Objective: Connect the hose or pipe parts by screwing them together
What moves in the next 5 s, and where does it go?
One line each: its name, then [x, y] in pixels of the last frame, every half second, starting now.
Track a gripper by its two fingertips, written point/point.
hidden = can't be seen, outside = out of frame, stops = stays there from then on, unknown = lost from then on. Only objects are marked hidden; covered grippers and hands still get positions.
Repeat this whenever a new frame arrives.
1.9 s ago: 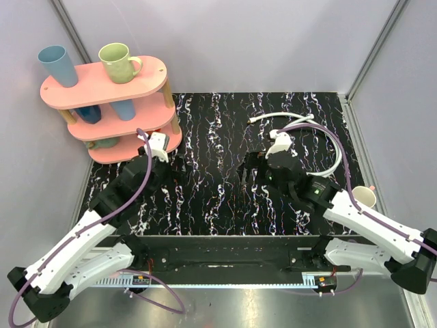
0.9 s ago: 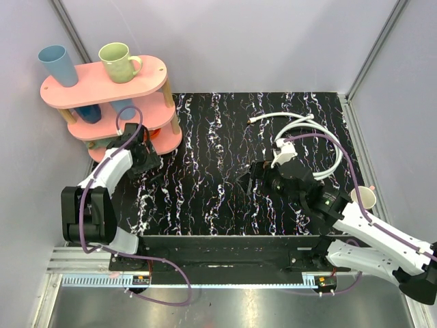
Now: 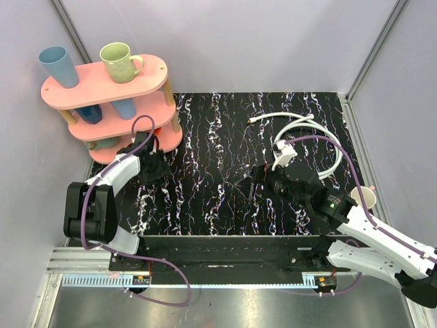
small black pipe fitting: [158, 178] [159, 178] [168, 185] [189, 190] [206, 193] [210, 191] [213, 193] [213, 196] stops
left gripper: [154, 183]/[171, 174] [158, 182]/[167, 177] [166, 189]/[175, 184] [188, 197]/[193, 192] [204, 199]/[207, 194] [196, 197]/[202, 188] [186, 194]/[194, 184] [181, 193]/[188, 184] [179, 191]/[186, 182] [173, 184]/[180, 174] [171, 184]/[178, 174]
right gripper: [249, 200]/[234, 184] [246, 200]/[230, 185] [245, 200]/[230, 186] [235, 194]/[223, 180] [215, 193]/[205, 178] [209, 193]/[204, 181] [210, 197]/[208, 187] [206, 204]/[205, 193] [193, 211]/[194, 193] [213, 205]/[200, 193] [218, 207]/[202, 199]

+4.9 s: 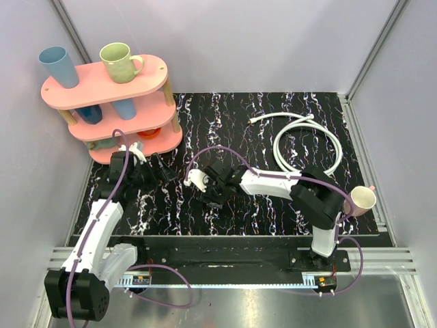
small black pipe fitting: [212, 197] [212, 197] [206, 192] [203, 190] [203, 193] [203, 195] [203, 197] [204, 195] [205, 186] [198, 188] [191, 189]
left gripper: [170, 184]/[178, 174] [174, 185]/[181, 176] [186, 186]/[191, 179] [197, 188]/[199, 182] [200, 190]/[202, 185] [202, 193]/[204, 188] [203, 196]/[205, 192] [205, 194]/[206, 191] [205, 185]/[207, 181] [200, 187]/[202, 183] [193, 189]/[194, 185]
right gripper: [218, 208]/[201, 199] [216, 203]/[206, 196] [211, 197]/[206, 190] [208, 195]/[205, 187] [209, 196]/[207, 189] [211, 198]/[209, 190] [213, 199]/[210, 192] [215, 198]/[212, 189] [220, 189]/[217, 180] [238, 160]/[230, 149] [250, 129]/[241, 122]

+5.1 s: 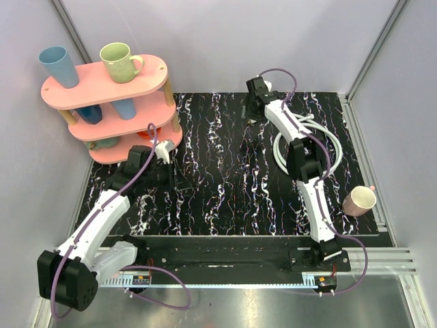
small black pipe fitting: [189, 189] [190, 190] [190, 191] [190, 191] [190, 190] [185, 188] [179, 187] [176, 185] stops
left gripper: [191, 189]/[193, 185] [192, 190]/[193, 186] [193, 191]/[195, 187] [193, 191]/[195, 187] [192, 190]/[193, 186] [187, 188]/[189, 184] [182, 187]/[183, 183] [178, 185]/[180, 181] stops
right gripper: [253, 122]/[243, 116] [259, 116]/[248, 108] [259, 122]/[248, 113] [259, 127]/[251, 121] [245, 152]/[235, 145] [235, 173]/[225, 165] [225, 159]/[215, 150] [221, 151]/[213, 147] [229, 156]/[218, 152] [241, 146]/[228, 141] [259, 129]/[246, 123]

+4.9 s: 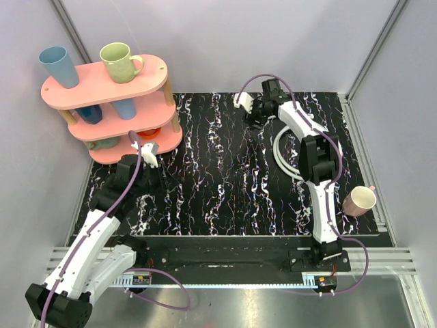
white coiled hose: [303, 143] [303, 143] [303, 143] [292, 151] [281, 165] [277, 171] [276, 172] [273, 174] [264, 174] [260, 171] [258, 170]
small black pipe fitting: [175, 184] [176, 186] [176, 186] [174, 185] [164, 183] [163, 181] [163, 181] [162, 179] [165, 166] [167, 161] [169, 163]
left gripper: [177, 184]/[178, 180] [178, 186]/[180, 182] [178, 186]/[180, 182] [176, 185]/[178, 181] [163, 184]/[166, 180] [162, 183]/[165, 179] [163, 183]/[165, 179] [161, 181]/[164, 177] [162, 169]/[164, 165] [164, 165]/[166, 161] [167, 166]/[169, 162]
right gripper: [258, 129]/[246, 122] [261, 132]/[251, 126] [258, 129]/[253, 125] [234, 144]/[230, 140] [220, 175]/[215, 171] [212, 190]/[207, 186] [209, 192]/[204, 188] [196, 178]/[193, 173] [192, 149]/[192, 144] [203, 126]/[204, 120] [205, 124]/[206, 119]

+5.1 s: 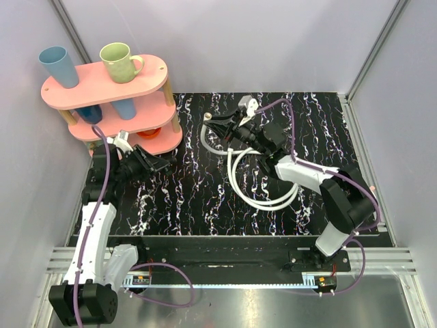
small black pipe fitting: [169, 163] [170, 162] [156, 152] [150, 159] [147, 162] [148, 165] [150, 166] stops
left gripper: [167, 166]/[169, 162] [168, 164]/[170, 160] [154, 155]/[156, 150] [148, 162]/[150, 157] [145, 164]/[147, 160] [146, 168]/[149, 163] [148, 168]/[151, 164] stops
right gripper: [206, 124]/[207, 119] [201, 125]/[204, 120] [178, 156]/[178, 150] [163, 167]/[163, 162] [161, 169]/[161, 163] [161, 171]/[161, 165] [162, 172]/[162, 166] stops

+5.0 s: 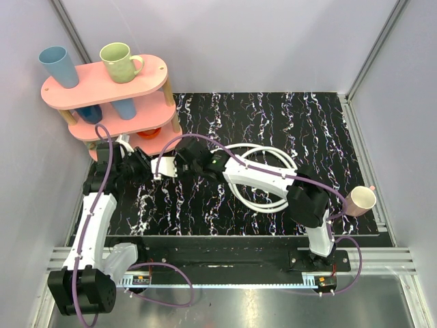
white coiled hose: [253, 175] [252, 175] [250, 176] [250, 176] [250, 176] [249, 174] [246, 158] stops
small black pipe fitting: [152, 167] [152, 168] [152, 176] [165, 186] [186, 192] [197, 193] [192, 186] [192, 184] [190, 180] [184, 182] [183, 182]
left gripper: [150, 169]/[153, 165] [150, 171]/[152, 166] [149, 178]/[152, 174] [163, 187]/[166, 183] [186, 193]/[189, 189] [195, 193]/[198, 189] [190, 187]/[193, 183] [190, 186]/[192, 181] [186, 182]/[189, 178] [182, 184]/[184, 180] [181, 184]/[184, 180]
right gripper: [165, 173]/[165, 167] [165, 174]/[165, 169] [178, 178]/[172, 167] [203, 162]/[193, 153] [226, 161]/[218, 152] [232, 181]/[225, 178] [245, 175]/[238, 171] [246, 173]/[237, 168] [247, 156]/[237, 148] [270, 145]/[260, 138] [274, 143]/[264, 134]

